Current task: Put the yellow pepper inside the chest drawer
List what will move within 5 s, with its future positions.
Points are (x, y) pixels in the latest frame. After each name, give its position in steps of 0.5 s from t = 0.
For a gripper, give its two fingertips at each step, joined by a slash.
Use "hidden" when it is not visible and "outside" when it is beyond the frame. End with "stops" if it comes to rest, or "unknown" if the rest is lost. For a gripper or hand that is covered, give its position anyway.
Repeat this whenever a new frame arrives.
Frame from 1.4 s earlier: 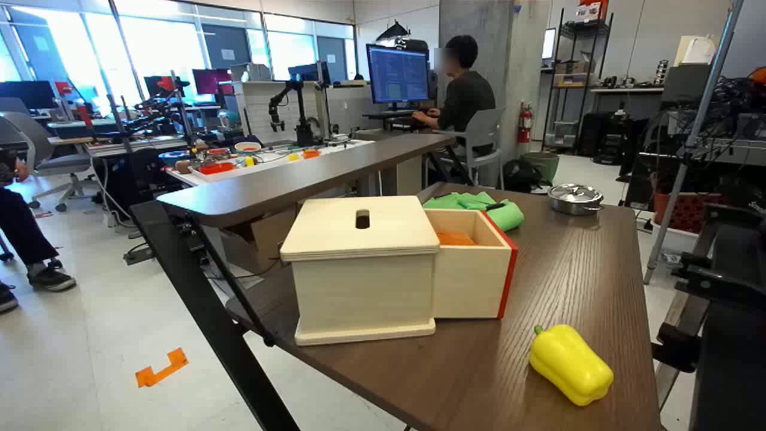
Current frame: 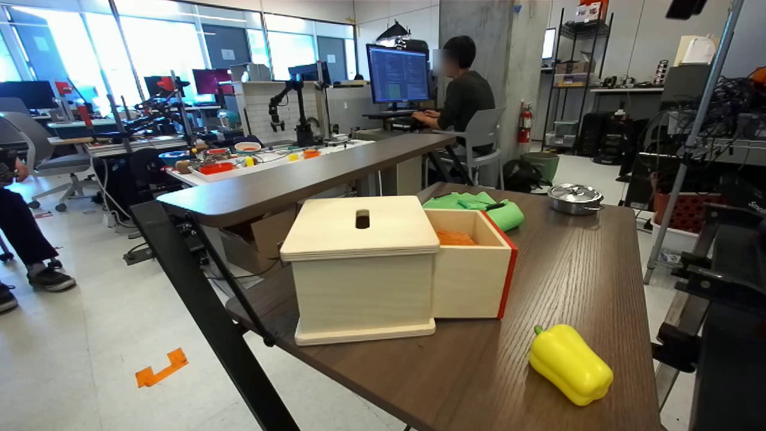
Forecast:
yellow pepper: (571, 364) (571, 364) (571, 364) (561, 357) (550, 350) (537, 330) (513, 256) (493, 197) (495, 201) (490, 206) (477, 208)
gripper: (688, 14)/(677, 19) (633, 126)/(621, 124) (622, 251)/(601, 270) (580, 333)/(549, 372) (560, 376)/(544, 403) (529, 333)/(510, 354) (497, 245)/(475, 253) (493, 205)/(470, 208) (499, 208)/(476, 210) (494, 219)/(469, 222) (480, 218)/(455, 220)

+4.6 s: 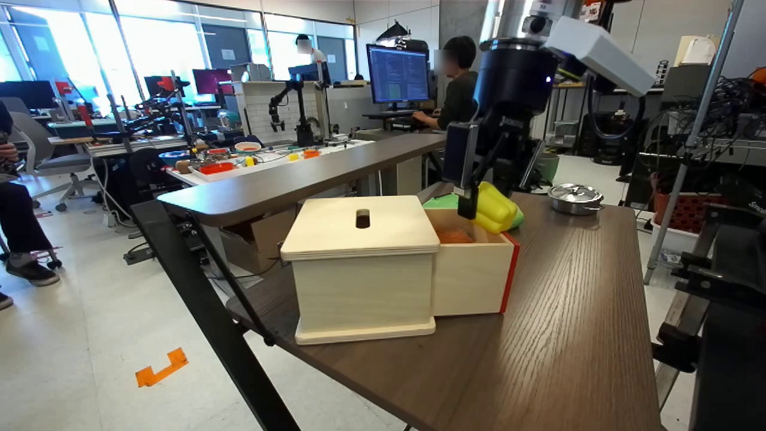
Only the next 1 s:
yellow pepper: (487, 207) (474, 210) (460, 229)
gripper: (491, 219)/(466, 221) (478, 219)/(453, 221) (484, 214)/(438, 216)

